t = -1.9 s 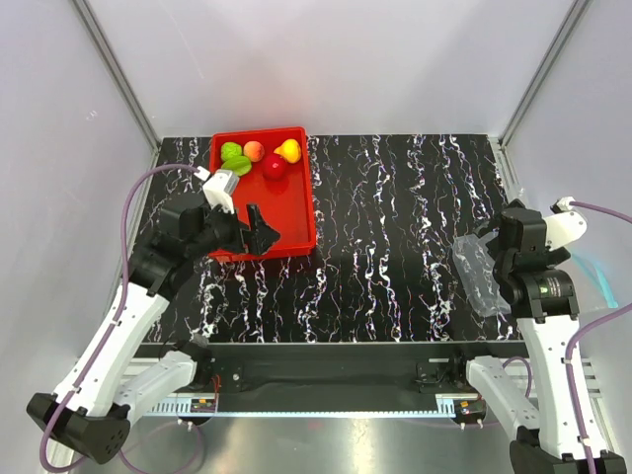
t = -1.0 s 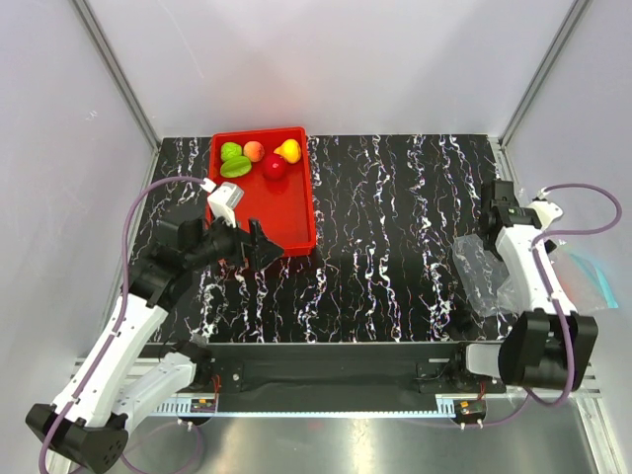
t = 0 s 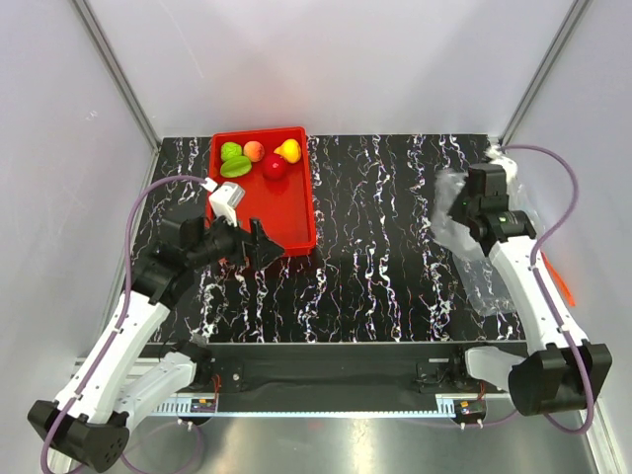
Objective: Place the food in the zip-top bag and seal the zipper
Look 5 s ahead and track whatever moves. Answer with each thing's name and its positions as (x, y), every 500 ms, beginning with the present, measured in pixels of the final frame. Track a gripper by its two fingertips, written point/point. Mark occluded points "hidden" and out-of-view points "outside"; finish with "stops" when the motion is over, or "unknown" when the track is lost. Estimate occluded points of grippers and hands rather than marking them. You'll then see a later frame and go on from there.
clear zip-top bag with blue zipper: (466, 212) (358, 270) (375, 300) (372, 301) (372, 301) (366, 298) (361, 294) (352, 284) (348, 291) (346, 293) (330, 302)
robot's left gripper: (257, 239)/(284, 249) (254, 236)/(280, 245) (253, 238)/(280, 247) (252, 239)/(279, 246) (248, 238)/(276, 245) (247, 238)/(275, 245) (262, 242)/(287, 248) (295, 264)/(313, 265) (306, 273)/(321, 266) (307, 273)/(319, 266) (316, 268)/(316, 268)
robot's right gripper: (457, 208)/(457, 208) (370, 266)/(375, 264) (361, 269)/(390, 262) (331, 269)/(364, 268) (304, 293)/(338, 286) (326, 314)/(349, 304) (348, 299)/(348, 299) (351, 289)/(351, 289) (342, 293)/(342, 293) (341, 293)/(341, 293) (328, 298)/(354, 276)

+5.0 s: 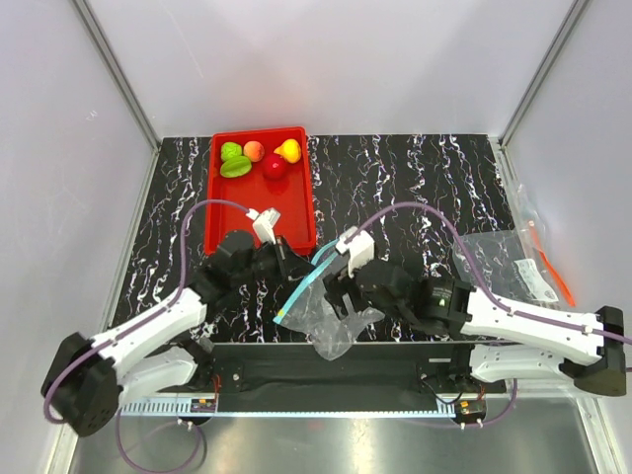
clear zip-top bag with blue zipper: (329, 302) (320, 300) (315, 284) (319, 276) (369, 272) (391, 269) (396, 265) (391, 262) (382, 255) (380, 257) (370, 259)
red apple: (275, 166) (275, 166) (275, 166) (275, 166) (275, 166) (275, 166) (275, 166) (275, 166) (275, 166) (264, 158) (309, 215)
robot's left gripper: (316, 268)/(316, 268) (312, 268)/(312, 268) (305, 257)/(305, 257) (301, 254)/(301, 254) (332, 253)/(333, 253) (322, 256)/(347, 257) (263, 198)/(290, 189) (258, 159)/(286, 150) (264, 170)/(280, 167) (256, 170)/(276, 164) (303, 221)/(318, 220)
robot's right gripper: (326, 294)/(353, 273) (312, 273)/(333, 268) (320, 274)/(339, 271) (335, 277)/(340, 277) (376, 257)/(376, 257) (395, 250)/(395, 250) (394, 245)/(394, 245) (385, 246)/(385, 246) (386, 244)/(386, 244) (383, 246)/(383, 246) (360, 247)/(360, 247)

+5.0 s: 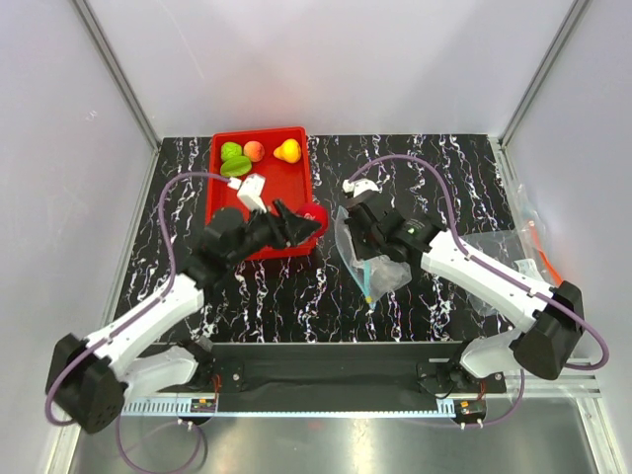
clear zip-top bag with blue zipper: (369, 259) (365, 258) (368, 257) (375, 255) (374, 252) (375, 258) (375, 257) (378, 248) (387, 243) (385, 257) (382, 258)
red apple: (312, 219) (319, 228) (335, 242) (346, 247) (369, 262) (369, 263) (370, 263) (378, 257) (393, 249) (395, 260) (396, 262)
robot's left gripper: (303, 224)/(318, 223) (318, 229)/(328, 228) (331, 255)/(341, 250) (336, 251)/(354, 250) (345, 255)/(370, 256) (329, 240)/(359, 248) (339, 260)/(354, 264) (367, 235)/(367, 235) (362, 251)/(362, 251) (358, 269)/(358, 269) (360, 259)/(360, 259)
robot's right gripper: (359, 247)/(359, 247) (350, 248)/(350, 248) (355, 245)/(355, 245) (361, 245)/(361, 245) (362, 239)/(362, 239) (373, 244)/(373, 244) (376, 244)/(376, 244) (391, 232)/(391, 232) (417, 216)/(417, 216) (391, 243)/(403, 242) (376, 250)/(395, 249)

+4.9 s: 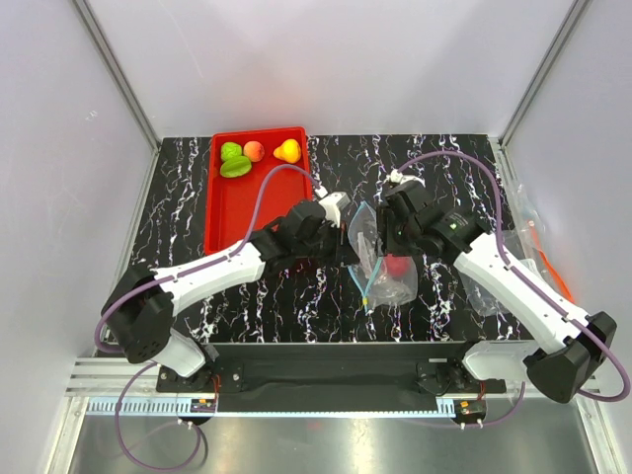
clear zip-top bag with blue zipper: (382, 259) (380, 253) (386, 252) (367, 238) (369, 236) (377, 236) (383, 234) (385, 233) (385, 227) stops
red apple: (397, 263) (386, 256) (389, 251) (375, 243) (382, 239) (392, 236) (392, 236) (392, 233) (391, 229) stops
robot's left gripper: (359, 260)/(359, 260) (361, 254)/(361, 254) (333, 246)/(358, 249) (284, 201)/(309, 195) (312, 199)/(333, 194) (303, 199)/(324, 194) (227, 185)/(239, 160) (228, 171)/(235, 142) (233, 177)/(239, 150) (237, 171)/(242, 149) (235, 178)/(238, 167)
robot's right gripper: (377, 248)/(397, 247) (380, 260)/(383, 260) (406, 252)/(406, 252) (397, 233)/(397, 233) (396, 223)/(396, 223) (402, 220)/(402, 220) (411, 222)/(411, 222) (408, 222)/(408, 222) stops

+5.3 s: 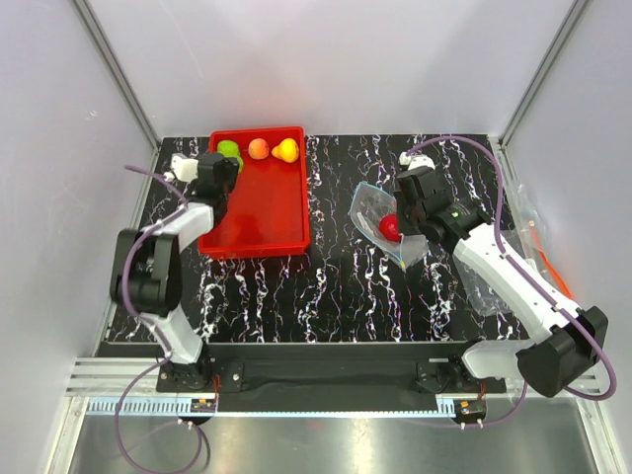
clear zip-top bag with blue zipper: (389, 226) (390, 231) (391, 238) (395, 245) (392, 245) (390, 245) (390, 246) (387, 247) (383, 248) stops
red apple: (392, 227) (391, 233) (389, 241) (406, 248) (407, 248) (408, 248) (408, 249) (403, 249) (398, 250) stops
green starfruit: (228, 164) (277, 168) (352, 208) (384, 256) (383, 256) (382, 255) (382, 255) (378, 257) (374, 259) stops
robot's left gripper: (231, 171)/(234, 160) (301, 177)/(309, 169) (351, 222)/(364, 220) (357, 232)/(390, 235) (332, 211)/(368, 217) (296, 197)/(329, 197) (288, 189)/(317, 186) (254, 169)/(276, 150) (249, 158)/(267, 137) (241, 146)/(267, 136) (245, 150)/(270, 146)
robot's right gripper: (404, 222)/(404, 222) (405, 224)/(405, 224) (402, 223)/(402, 223) (401, 221)/(401, 221) (401, 221)/(401, 221) (401, 221)/(401, 221) (401, 222)/(401, 222) (398, 224)/(398, 224) (396, 224)/(396, 224) (392, 226)/(392, 226) (390, 227)/(390, 227)

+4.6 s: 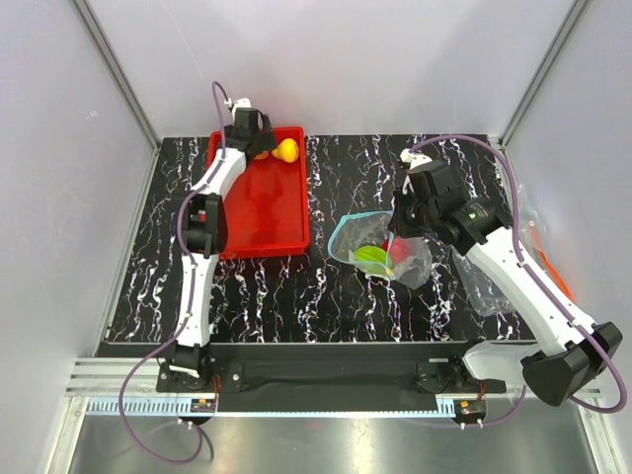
clear zip-top bag with blue zipper: (380, 249) (380, 249) (377, 250) (373, 250) (374, 251) (376, 253) (376, 257) (378, 261) stops
red apple: (396, 250) (396, 250) (392, 251) (381, 250) (385, 253) (389, 256) (388, 259) (390, 264) stops
green starfruit: (372, 260) (372, 261) (370, 263) (362, 263) (364, 266) (367, 268) (367, 271) (370, 276) stops
red plastic tray: (255, 193) (255, 193) (255, 193) (255, 193) (255, 193) (255, 193) (255, 193) (255, 201) stops
pink-orange peach: (259, 149) (259, 149) (259, 149) (259, 149) hidden (250, 150) (250, 150) (248, 158) (247, 162) hidden hidden
robot's left gripper: (242, 151)/(269, 143) (245, 147)/(269, 143) (242, 151)/(264, 147) (254, 162)/(263, 159) (243, 173)/(264, 168) (241, 197)/(269, 189) (244, 232)/(274, 228) (247, 249)/(274, 244) (237, 249)/(268, 244) (239, 188)/(271, 181) (237, 165)/(266, 161)
robot's right gripper: (391, 227)/(391, 227) (390, 227)/(390, 227) (388, 228)/(388, 228) (389, 227)/(389, 227) (389, 228)/(389, 228) (390, 230)/(390, 230) (393, 234)/(393, 234) (395, 237)/(395, 237) (394, 239)/(394, 239) (392, 240)/(392, 240) (388, 238)/(388, 238)

